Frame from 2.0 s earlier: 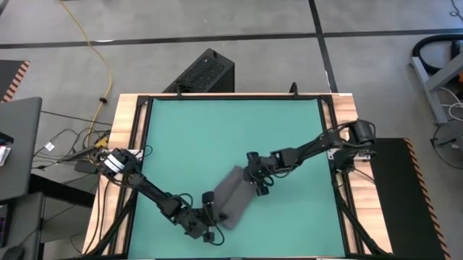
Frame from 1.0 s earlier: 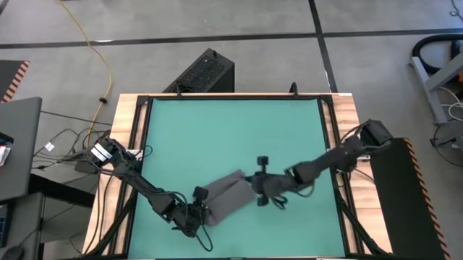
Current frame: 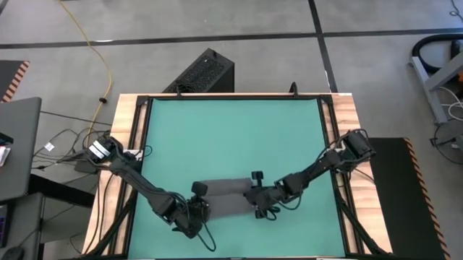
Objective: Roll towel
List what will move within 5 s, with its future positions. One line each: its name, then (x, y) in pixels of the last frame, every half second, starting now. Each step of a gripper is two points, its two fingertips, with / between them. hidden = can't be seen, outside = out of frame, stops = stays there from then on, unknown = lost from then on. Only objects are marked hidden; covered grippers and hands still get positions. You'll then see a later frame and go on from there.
gray towel: (226, 198) (226, 198) (226, 198) (228, 200) (229, 201) (229, 202) (228, 202) (231, 205) (235, 206) (238, 207) (240, 208)
robot's left gripper: (209, 205)/(209, 205) (219, 200)/(219, 200) (224, 206)/(224, 206) (224, 209)/(224, 209) (223, 210)/(223, 210) (223, 214)/(223, 214) (223, 215)/(223, 215) (225, 216)/(225, 216) (234, 205)/(234, 205) (233, 209)/(233, 209) (232, 212)/(232, 212)
robot's right gripper: (244, 197)/(244, 196) (245, 196)/(245, 196) (245, 196)/(245, 196) (251, 195)/(250, 191) (253, 224)/(246, 211) (250, 215)/(246, 203) (251, 205)/(250, 202) (255, 214)/(254, 213) (256, 216)/(256, 214) stops

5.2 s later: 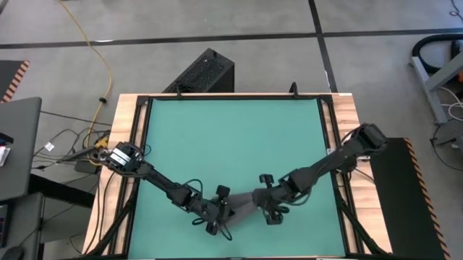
gray towel: (242, 208) (240, 208) (238, 208) (235, 208) (233, 207) (231, 207) (230, 207) (228, 207) stops
robot's left gripper: (231, 215)/(231, 215) (230, 217)/(230, 217) (230, 218)/(230, 218) (230, 218)/(230, 218) (230, 218)/(230, 218) (230, 219)/(230, 219) (230, 220)/(230, 220) (231, 220)/(231, 220) (230, 218)/(230, 218) (226, 197)/(226, 197) (227, 197)/(227, 197)
robot's right gripper: (258, 206)/(258, 205) (258, 205)/(258, 204) (253, 194)/(253, 193) (247, 189)/(246, 188) (240, 186)/(240, 185) (242, 186)/(242, 185) (238, 188)/(238, 187) (231, 188)/(231, 187) (234, 187)/(234, 186) stops

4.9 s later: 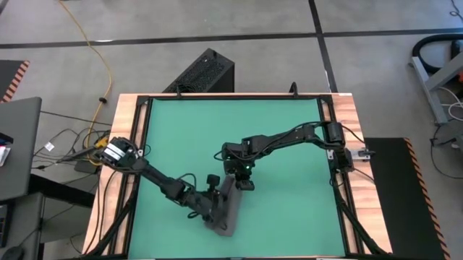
robot's left gripper: (227, 197)/(227, 197) (229, 198)/(229, 198) (232, 202)/(232, 202) (220, 200)/(220, 200) (230, 216)/(230, 216) (227, 218)/(227, 218) (223, 217)/(223, 217) (222, 219)/(222, 219) (221, 220)/(221, 220) (222, 220)/(222, 220) (217, 209)/(217, 209)
robot's right gripper: (236, 187)/(236, 186) (233, 186)/(233, 185) (235, 187)/(235, 186) (235, 186)/(235, 185) (235, 186)/(235, 185) (236, 186)/(235, 185) (240, 173)/(239, 170) (238, 180)/(237, 177) (232, 191)/(232, 191) (233, 191)/(233, 191) (236, 185)/(236, 185)

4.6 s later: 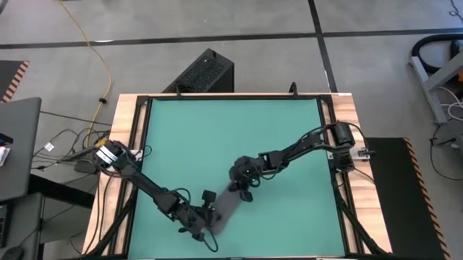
gray towel: (225, 207) (218, 201) (223, 194) (225, 194) (229, 189) (233, 187) stops
robot's left gripper: (220, 219)/(220, 219) (217, 205)/(217, 205) (219, 197)/(219, 197) (220, 195)/(220, 195) (218, 193)/(218, 193) (217, 192)/(217, 192) (225, 200)/(225, 200) (199, 212)/(199, 212) (151, 187)/(151, 187) (142, 186)/(142, 186) (153, 195)/(153, 195)
robot's right gripper: (233, 190)/(233, 189) (237, 185)/(237, 185) (241, 185)/(242, 185) (244, 186)/(244, 186) (249, 183)/(249, 183) (248, 181)/(249, 179) (255, 179)/(256, 177) (277, 192)/(276, 189) (308, 161)/(307, 158) (317, 146)/(316, 143) (305, 161)/(304, 158)

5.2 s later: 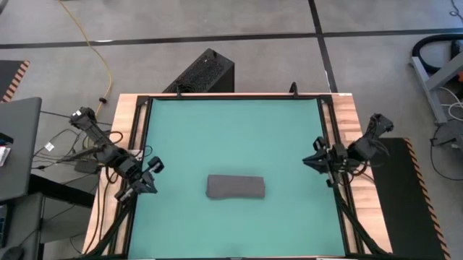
robot's left gripper: (155, 193)/(155, 193) (161, 191)/(161, 191) (166, 193)/(166, 193) (173, 190)/(173, 190) (152, 207)/(152, 207) (171, 192)/(171, 192) (180, 179)/(180, 179) (180, 177)/(180, 177) (181, 173)/(181, 173) (184, 166)/(184, 166) (186, 160)/(186, 160)
robot's right gripper: (303, 163)/(302, 160) (297, 165)/(297, 162) (294, 160)/(294, 158) (294, 155)/(295, 152) (294, 155)/(295, 152) (294, 155)/(295, 152) (294, 171)/(293, 168) (289, 155)/(289, 152) (286, 150)/(286, 148) (286, 146)/(287, 144) (286, 146)/(287, 144)

